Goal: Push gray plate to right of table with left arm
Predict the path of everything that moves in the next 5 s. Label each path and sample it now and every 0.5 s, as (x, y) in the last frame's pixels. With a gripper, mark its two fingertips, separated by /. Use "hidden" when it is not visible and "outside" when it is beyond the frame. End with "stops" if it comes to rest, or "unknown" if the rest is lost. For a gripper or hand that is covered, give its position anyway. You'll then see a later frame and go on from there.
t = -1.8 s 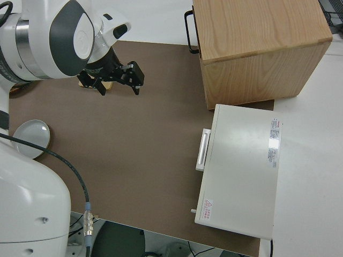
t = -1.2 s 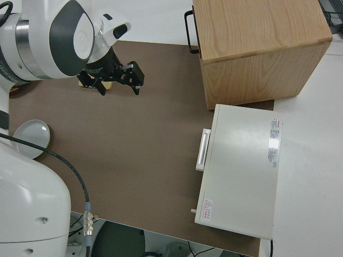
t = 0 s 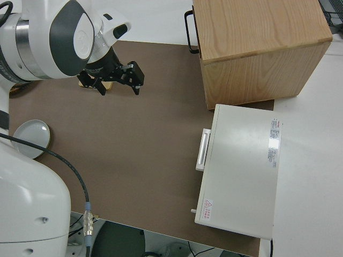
gray plate: (31, 139) (31, 139) (31, 139) (31, 139) (31, 139) (31, 139) (31, 139) (36, 139) (42, 140) (49, 140) (62, 141)
left gripper: outside outside outside outside (6, 146)/(17, 138) (9, 145)/(17, 139) (13, 143)/(17, 139) (18, 143)/(21, 141) (23, 145)/(26, 143) (29, 147)/(32, 145) (42, 149)/(45, 147)

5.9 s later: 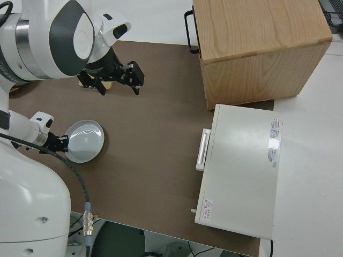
gray plate: (84, 141) (96, 143) (108, 144) (114, 147) (121, 149) (126, 150) stops
left gripper: (65, 152)/(68, 150) (77, 154)/(80, 152) (89, 156)/(91, 155) (95, 159)/(98, 157) (101, 162)/(104, 160) (105, 164)/(110, 161) (100, 164)/(114, 157) (74, 140)/(95, 134) outside outside outside

